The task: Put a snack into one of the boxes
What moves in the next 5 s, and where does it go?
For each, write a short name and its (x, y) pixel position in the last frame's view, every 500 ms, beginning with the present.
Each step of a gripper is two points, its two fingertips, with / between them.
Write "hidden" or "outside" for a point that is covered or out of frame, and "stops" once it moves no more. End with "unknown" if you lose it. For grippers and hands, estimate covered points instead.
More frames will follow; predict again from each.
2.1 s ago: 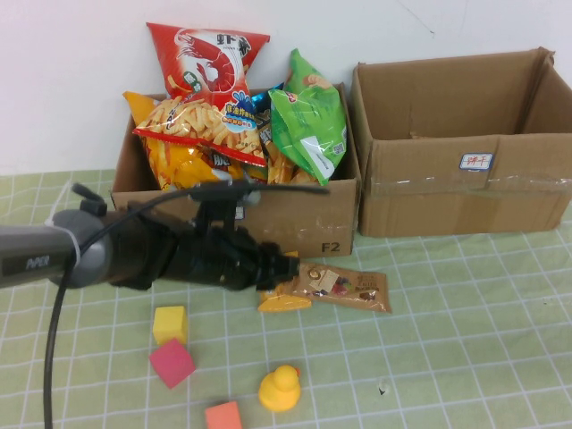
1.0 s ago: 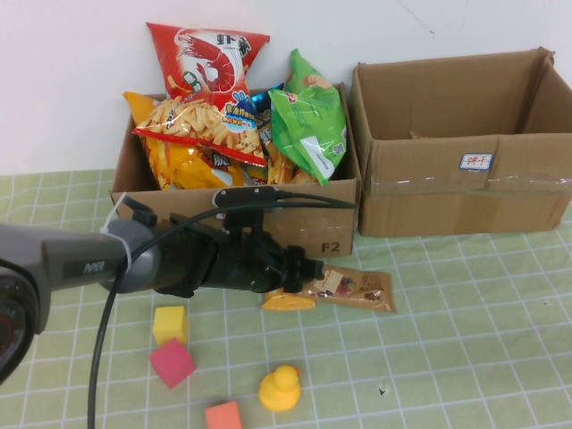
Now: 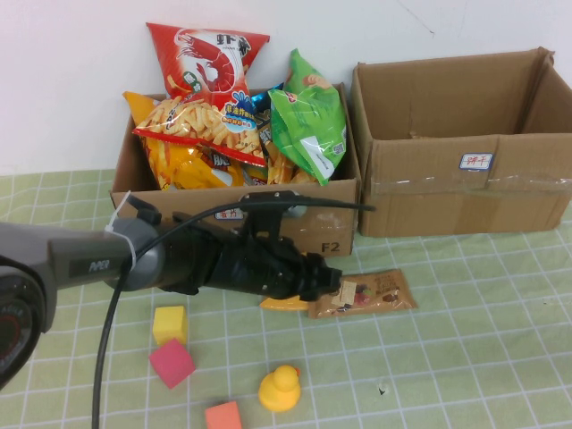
robot's left gripper: (337, 288)/(356, 288) (311, 249)/(332, 255) (329, 262)/(339, 267) (347, 351)/(347, 351) (251, 317)/(255, 319) (267, 270)/(313, 276) (279, 273)/(322, 276) (275, 271)/(318, 275) (285, 261)/(324, 267) (290, 282)/(329, 290) (280, 294)/(316, 298)

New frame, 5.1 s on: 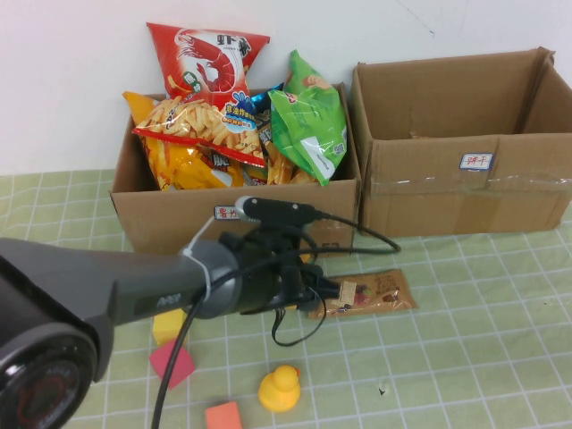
small yellow snack packet: (289, 280) (290, 281) (291, 282) (299, 266) (371, 231) (419, 160) (452, 65) hidden hidden hidden hidden
robot's left gripper: (280, 289)/(316, 292) (285, 281)/(322, 283) (291, 279)/(322, 281) (290, 262)/(321, 265) (352, 238)/(388, 246) (438, 122)/(479, 135) (451, 30)/(491, 41) (383, 72)/(438, 92) outside outside (74, 256)/(74, 256)
robot's right gripper: outside outside outside outside outside outside outside outside outside outside (546, 414)/(546, 414)

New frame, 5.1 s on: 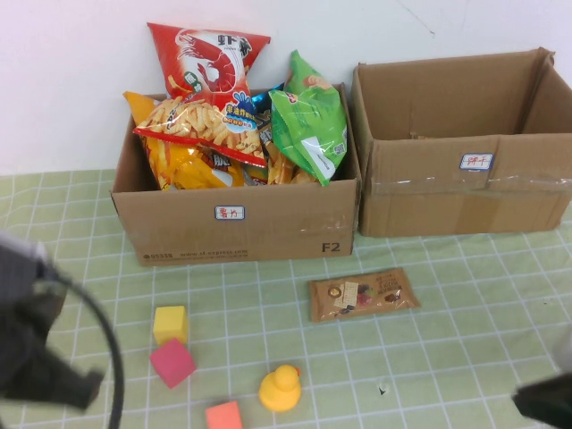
brown wafer packet: (363, 294) (363, 294) (363, 294) (362, 293) (347, 293) (319, 296) (316, 295) (317, 296) stops
robot's left gripper: (62, 296)/(62, 296) outside (4, 349)/(4, 349) outside outside (0, 347)/(0, 347) (6, 346)/(6, 346) stops
robot's right gripper: (527, 404)/(527, 404) (450, 316)/(456, 307) (384, 295)/(391, 260) (382, 300)/(389, 266) (385, 322)/(389, 288) (343, 314)/(355, 282) (329, 314)/(342, 284) (335, 322)/(351, 291) (341, 335)/(357, 304) (332, 321)/(352, 293) (335, 327)/(352, 299)

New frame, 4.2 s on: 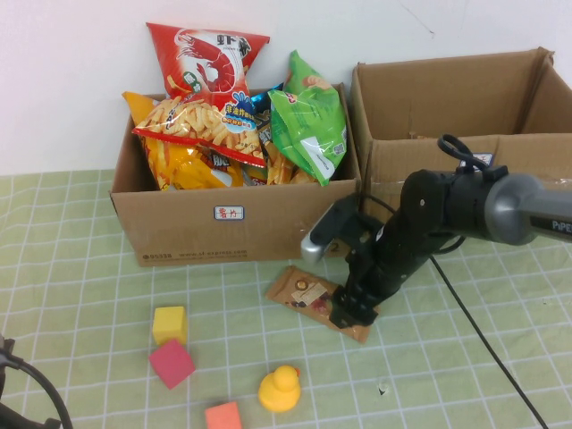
brown wafer packet: (322, 303) (321, 301) (319, 298) (318, 291) (311, 232) (356, 113) (378, 106) (390, 129) (395, 139) stops
robot's left gripper: (6, 346)/(7, 346) (7, 346)/(7, 346) (8, 347)/(8, 347) (8, 347)/(8, 347) (8, 347)/(9, 347) (17, 351)/(17, 351) (21, 354)/(21, 354) (24, 353)/(24, 353) (29, 352)/(29, 352) (22, 354)/(22, 354) (28, 352)/(28, 352)
robot's right gripper: (335, 322)/(354, 293) (334, 326)/(352, 297) (337, 325)/(352, 301) (335, 301)/(350, 277) (335, 267)/(350, 241) (380, 141)/(400, 105) (437, 37)/(474, 15) (430, 92)/(475, 73) outside outside outside

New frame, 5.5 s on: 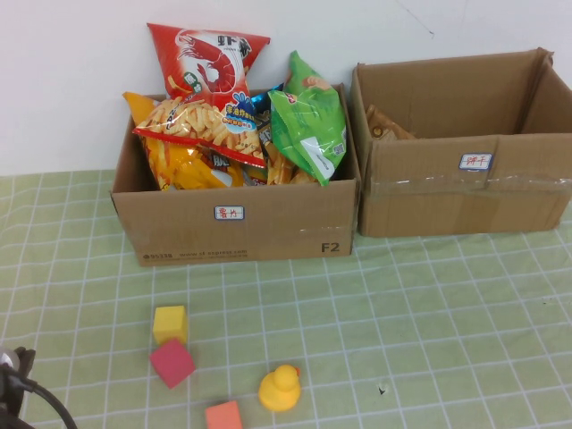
robot's left gripper: (29, 357)/(29, 357) (36, 356)/(36, 356) (45, 354)/(45, 354) outside outside outside outside outside outside outside outside

